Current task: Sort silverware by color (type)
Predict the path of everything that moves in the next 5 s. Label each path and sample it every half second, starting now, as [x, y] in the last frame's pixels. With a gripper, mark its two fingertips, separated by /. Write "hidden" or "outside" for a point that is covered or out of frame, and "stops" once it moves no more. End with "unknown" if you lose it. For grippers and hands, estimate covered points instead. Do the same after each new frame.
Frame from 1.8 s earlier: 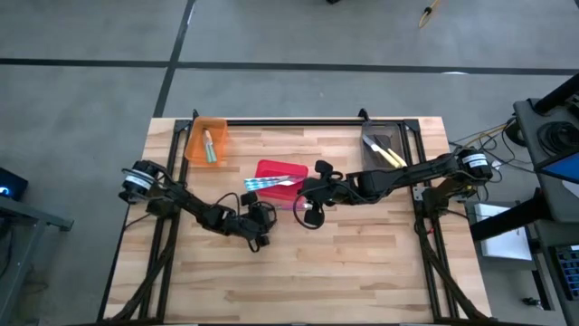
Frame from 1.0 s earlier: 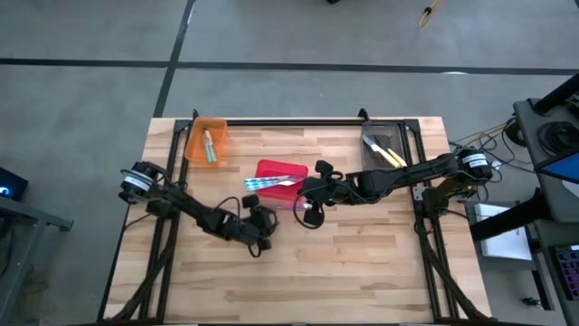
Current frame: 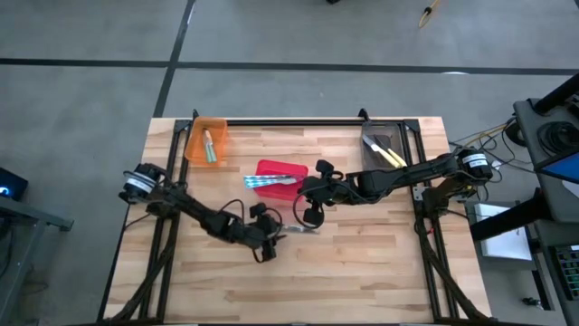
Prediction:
green-handled knife: [292, 228] [292, 229] [292, 229] [292, 230] [291, 232] [283, 232] stops
robot's left gripper: [283, 225]/[285, 234] [286, 222]/[287, 231] [288, 224]/[289, 234] [281, 227]/[281, 234] [280, 233]/[280, 235] [273, 235]/[273, 235] [263, 237]/[263, 237] [269, 229]/[269, 229] [266, 229]/[265, 235] [273, 227]/[272, 238] [272, 228]/[271, 237]
robot's right gripper: [298, 191]/[298, 191] [298, 192]/[298, 192] [298, 192]/[298, 192] [298, 192]/[298, 192] [299, 193]/[299, 193] [305, 195]/[305, 194] [307, 196]/[307, 196] [305, 196]/[305, 196] [297, 224]/[297, 224] [299, 232]/[299, 231] [299, 231]/[299, 231]

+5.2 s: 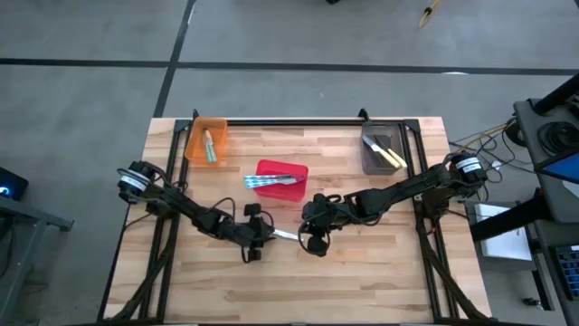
robot's left gripper: [270, 229]/[270, 236] [270, 226]/[270, 227] [272, 226]/[272, 226] [270, 235]/[270, 235] [273, 242]/[273, 243] [268, 233]/[270, 242] [271, 230]/[273, 241] [263, 225]/[266, 233] [262, 227]/[263, 231] [268, 235]/[268, 235] [271, 239]/[271, 239]

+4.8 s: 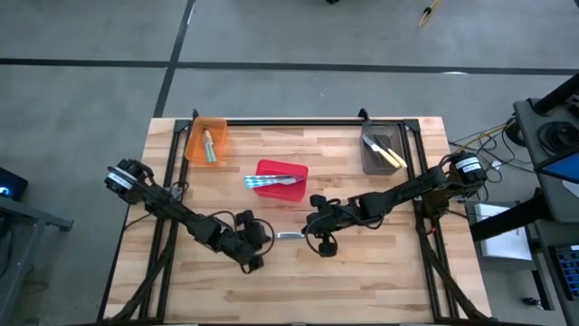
robot's right gripper: [302, 232]/[302, 232] [299, 229]/[299, 229] [299, 227]/[299, 227] [296, 225]/[296, 225] stops

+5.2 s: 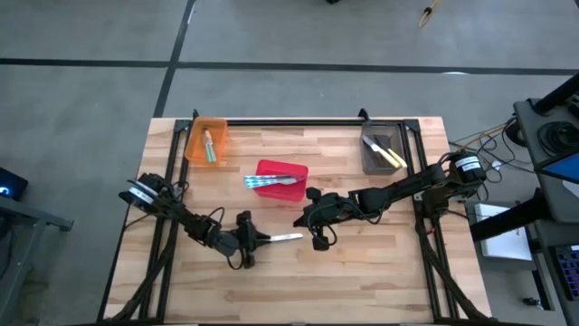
green-handled knife: [276, 238] [274, 238] [273, 237] [275, 232] [267, 217] [259, 203] [236, 176] [202, 140] stops
robot's left gripper: [267, 240]/[268, 241] [267, 238]/[268, 240] [268, 237]/[269, 239] [267, 234]/[267, 236] [261, 230]/[262, 231] [256, 218]/[257, 219] [232, 175]/[233, 176] [192, 144]/[194, 144] [196, 140]/[198, 140] [200, 143]/[202, 143] [201, 144]/[205, 145]

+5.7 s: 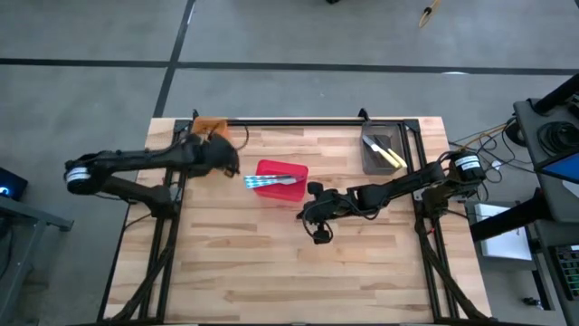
robot's left gripper: [214, 146]/[221, 151] [248, 201]/[249, 209] [248, 195]/[248, 196] [240, 192]/[240, 192] [232, 191]/[232, 191] [226, 191]/[226, 191] [226, 196]/[226, 196] [228, 203]/[228, 203] [227, 206]/[227, 206] [229, 201]/[229, 201] [229, 201]/[229, 201]
robot's right gripper: [296, 218]/[296, 218] [298, 210]/[298, 210] [306, 197]/[306, 197] [317, 192]/[317, 192] [337, 189]/[337, 189] [350, 187]/[350, 186] [360, 179]/[360, 178] [367, 170]/[367, 170] [369, 169]/[369, 169] [366, 174]/[366, 174] [366, 174]/[366, 174]

